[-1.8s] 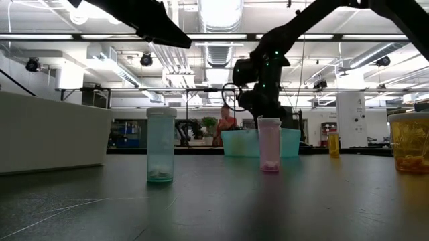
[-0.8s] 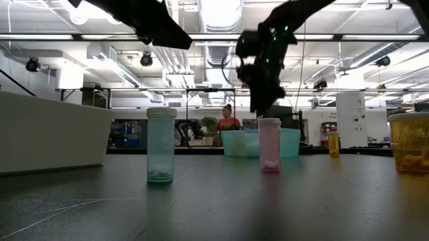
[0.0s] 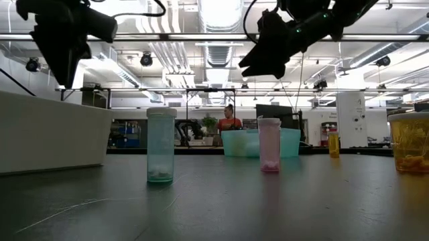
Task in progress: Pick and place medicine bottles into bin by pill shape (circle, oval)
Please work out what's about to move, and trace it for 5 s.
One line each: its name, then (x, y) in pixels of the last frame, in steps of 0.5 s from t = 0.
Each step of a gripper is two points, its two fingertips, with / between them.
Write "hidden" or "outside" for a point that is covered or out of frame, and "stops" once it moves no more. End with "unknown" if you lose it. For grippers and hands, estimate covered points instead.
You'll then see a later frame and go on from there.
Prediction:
left gripper: (68, 88)/(71, 87) (60, 110)/(66, 107) (54, 125)/(62, 120) (53, 125)/(61, 121) (56, 120)/(63, 117) (57, 121)/(64, 118) (57, 130)/(63, 127) (61, 125)/(67, 122) (68, 114)/(73, 110) outside outside
right gripper: (242, 76)/(239, 65) (241, 77)/(238, 68) (241, 78)/(238, 69) (241, 78)/(238, 69) (241, 78)/(238, 69) (241, 79)/(238, 69) (241, 79)/(238, 69) (241, 79)/(238, 69) (242, 79)/(239, 70) (243, 80)/(241, 72) (246, 84)/(246, 75)

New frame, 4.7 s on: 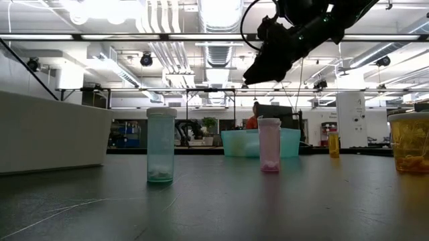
clear pill bottle with white cap: hidden hidden hidden hidden hidden hidden hidden hidden (204, 73) (207, 72) (214, 75)
right gripper: (245, 84)/(243, 76) (247, 84)/(248, 75) (243, 79)/(245, 72) (243, 77)/(244, 70) (243, 76)/(244, 70) (243, 76)/(244, 70) (239, 74)/(240, 68) (230, 71)/(231, 62) (221, 68)/(222, 57) (213, 70)/(213, 62) (212, 78)/(212, 74)

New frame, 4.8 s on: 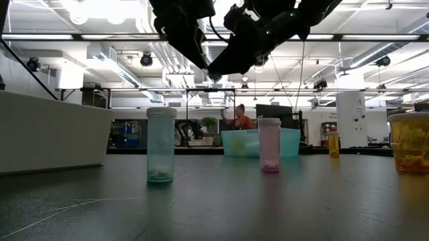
clear pill bottle with white cap: (211, 72) (218, 80) (226, 88) (231, 93) (230, 75) (222, 39) (222, 39) (222, 40) stops
left gripper: (202, 70)/(208, 67) (199, 59)/(204, 56) (196, 49)/(200, 46) (195, 43)/(198, 40) (205, 49)/(209, 44) (220, 57)/(227, 49) (223, 55)/(227, 48) (223, 56)/(227, 49) (223, 56)/(227, 50) stops
right gripper: (209, 74)/(207, 68) (217, 83)/(219, 82) (225, 92)/(231, 95) (230, 97)/(237, 103) (226, 77)/(232, 84) (218, 39)/(223, 46) (217, 38)/(222, 46) (217, 39)/(221, 46) (216, 40)/(220, 47) (216, 41)/(220, 49) (217, 42)/(221, 53)

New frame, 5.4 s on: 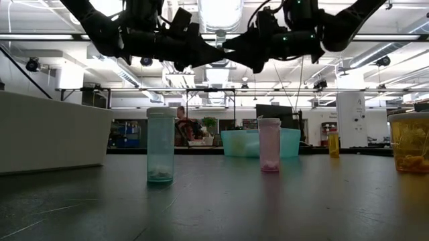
clear pill bottle with white cap: (221, 43) (219, 51) (219, 52) (219, 52) (219, 52) (219, 52) (223, 63) (248, 102) (259, 121) hidden hidden
left gripper: (224, 58)/(227, 54) (223, 67)/(225, 63) (223, 67)/(225, 63) (223, 66)/(225, 63) (223, 66)/(225, 62) (223, 66)/(225, 62) (221, 67)/(223, 64) (212, 56)/(214, 52) (204, 44)/(206, 41) (198, 34)/(199, 31) (197, 33)/(198, 30)
right gripper: (222, 44)/(224, 56) (223, 37)/(224, 47) (217, 38)/(224, 49) (215, 38)/(223, 48) (212, 41)/(221, 50) (212, 41)/(217, 48) (217, 55)/(222, 59) (242, 96)/(246, 98) (254, 113)/(259, 116) (259, 120)/(264, 123) (256, 123)/(262, 127)

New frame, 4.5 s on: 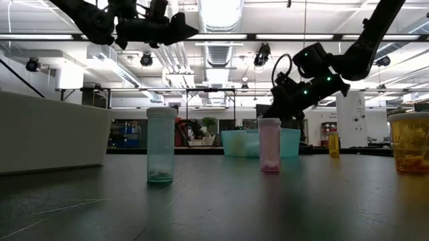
left gripper: (198, 33)/(199, 30) (197, 33)/(198, 30) (196, 32)/(197, 29) (196, 33)/(197, 29) (206, 40)/(210, 34) (210, 37)/(212, 26) (208, 24)/(206, 8) (204, 19)/(202, 2) (188, 16)/(187, 3) (170, 14)/(169, 5) (159, 12)/(157, 5)
right gripper: (259, 120)/(264, 123) (255, 124)/(262, 127) (251, 127)/(260, 132) (250, 125)/(259, 131) (256, 91)/(260, 97) (256, 56)/(258, 67) (253, 27)/(253, 44) (269, 53)/(273, 69) (269, 77)/(280, 87) (264, 102)/(284, 103) (260, 120)/(284, 118)

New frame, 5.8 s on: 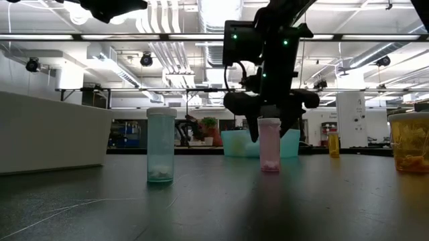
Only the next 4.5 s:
amber pill bottle: hidden hidden (251, 94) (266, 106) (276, 123) (281, 137) (284, 143) stops
left gripper: (147, 8)/(146, 2) (147, 7)/(147, 1) (149, 4)/(148, 0) (150, 2)/(148, 0) (150, 1)/(147, 0) (150, 1)/(147, 0) (153, 1)/(150, 0) (171, 7)/(170, 3) (184, 12)/(187, 6) (188, 13)/(194, 7)
right gripper: (255, 143)/(280, 139) (257, 142)/(277, 139) (245, 103)/(263, 100) (258, 105)/(274, 101) (269, 122)/(284, 117) (273, 133)/(287, 130) (270, 121)/(284, 119) (265, 89)/(275, 92) (267, 44)/(271, 52) (271, 4)/(270, 16)

